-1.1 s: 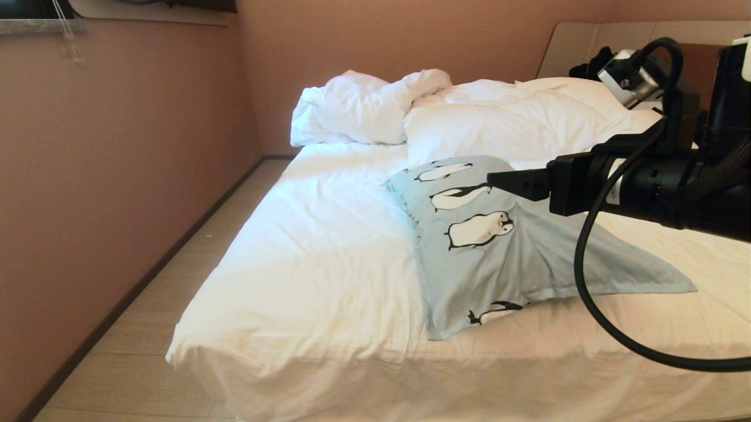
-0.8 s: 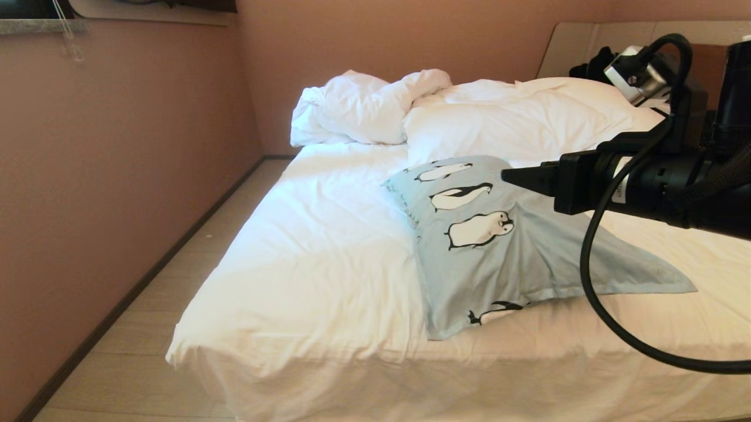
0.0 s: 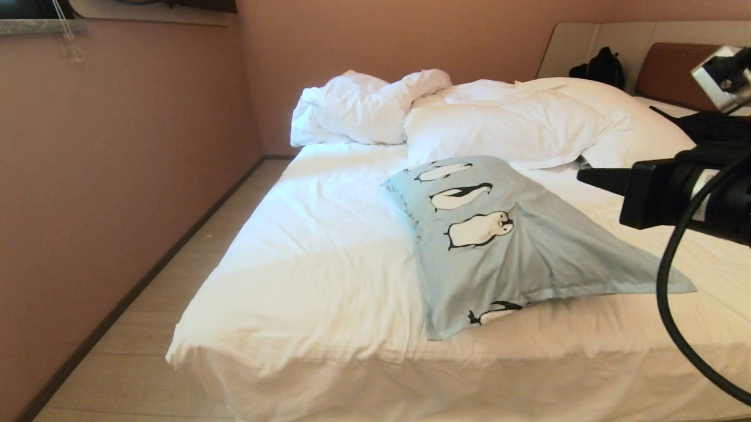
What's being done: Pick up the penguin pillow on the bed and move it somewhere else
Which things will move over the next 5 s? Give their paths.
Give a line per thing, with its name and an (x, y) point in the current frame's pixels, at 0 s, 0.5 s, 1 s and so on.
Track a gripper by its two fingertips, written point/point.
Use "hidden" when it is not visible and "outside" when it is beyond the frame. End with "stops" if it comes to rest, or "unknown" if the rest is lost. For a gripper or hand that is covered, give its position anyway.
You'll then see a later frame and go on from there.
robot's right gripper: (585, 156)/(585, 156) (691, 189)/(691, 189) outside outside outside outside outside outside outside outside outside

